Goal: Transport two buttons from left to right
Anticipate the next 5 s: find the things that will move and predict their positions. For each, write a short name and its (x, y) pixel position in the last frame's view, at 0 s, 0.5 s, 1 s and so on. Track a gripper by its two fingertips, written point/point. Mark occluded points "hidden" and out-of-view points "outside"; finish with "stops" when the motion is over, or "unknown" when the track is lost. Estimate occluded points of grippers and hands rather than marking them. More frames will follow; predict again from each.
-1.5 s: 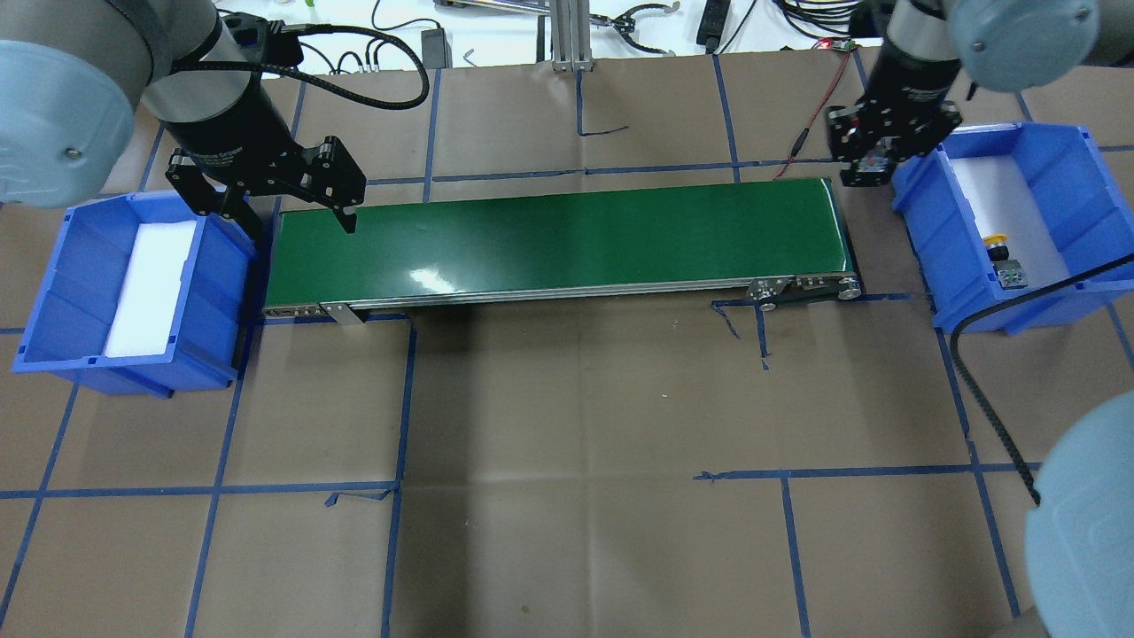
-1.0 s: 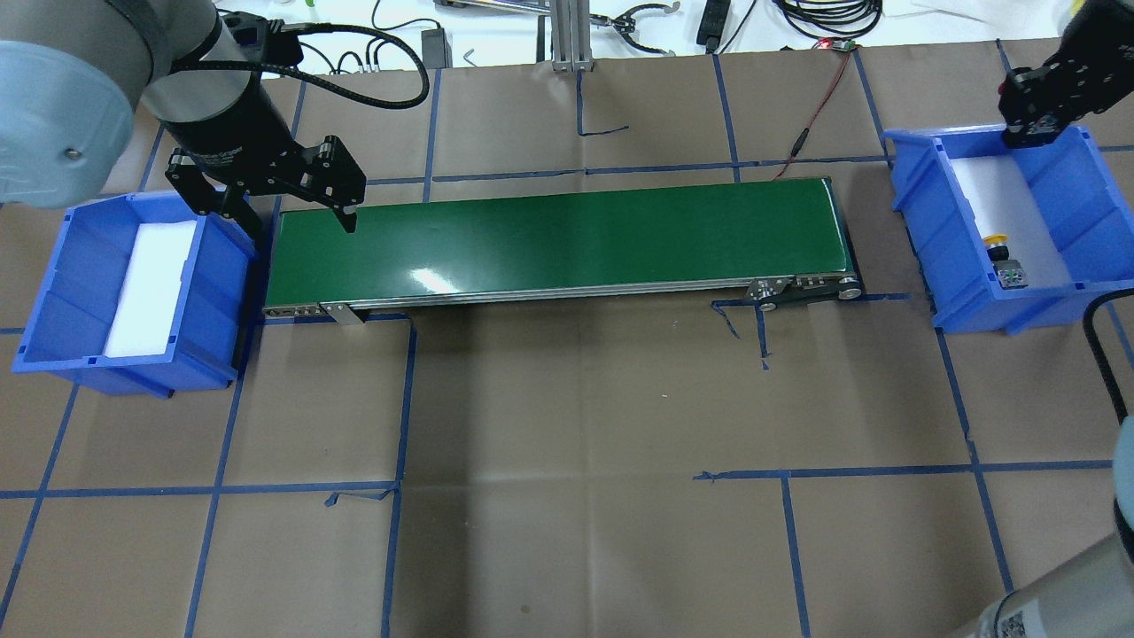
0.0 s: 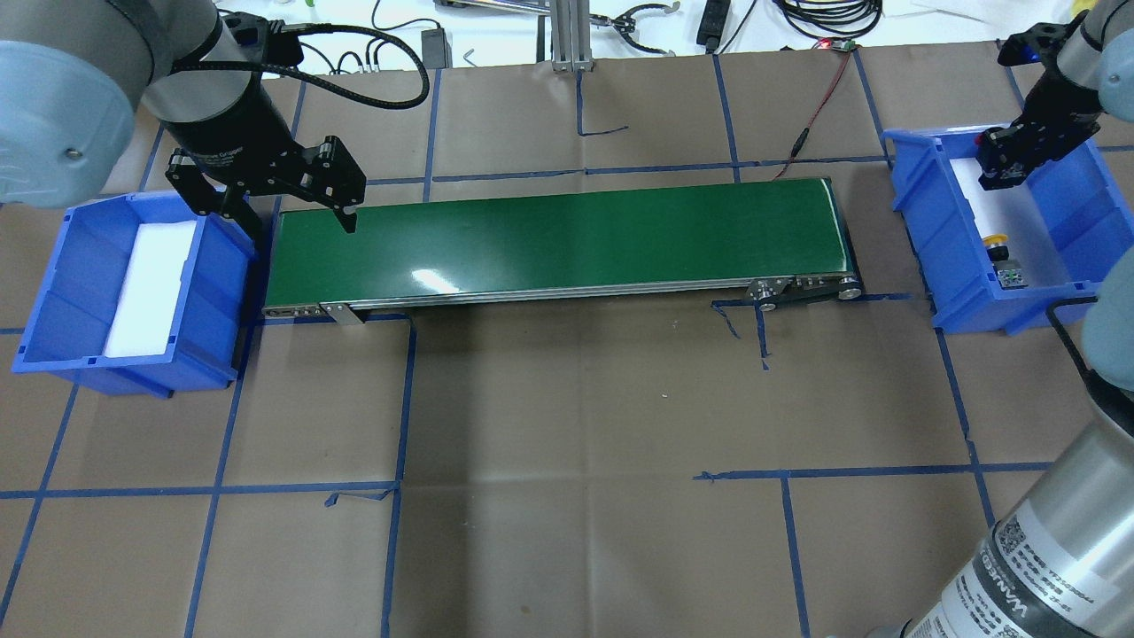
red-capped push button: (992, 159) (987, 170) (981, 180) (976, 190) (976, 190) (976, 190) (976, 190) hidden (976, 190) stops
robot's right gripper: (990, 182)/(1017, 178) (976, 202)/(1002, 198) (969, 204)/(1003, 199) (970, 187)/(1024, 180) (1011, 125)/(1084, 110) (967, 113)/(1057, 108) (826, 182)/(923, 182) (786, 250)/(880, 252) (783, 217)/(879, 220) stops

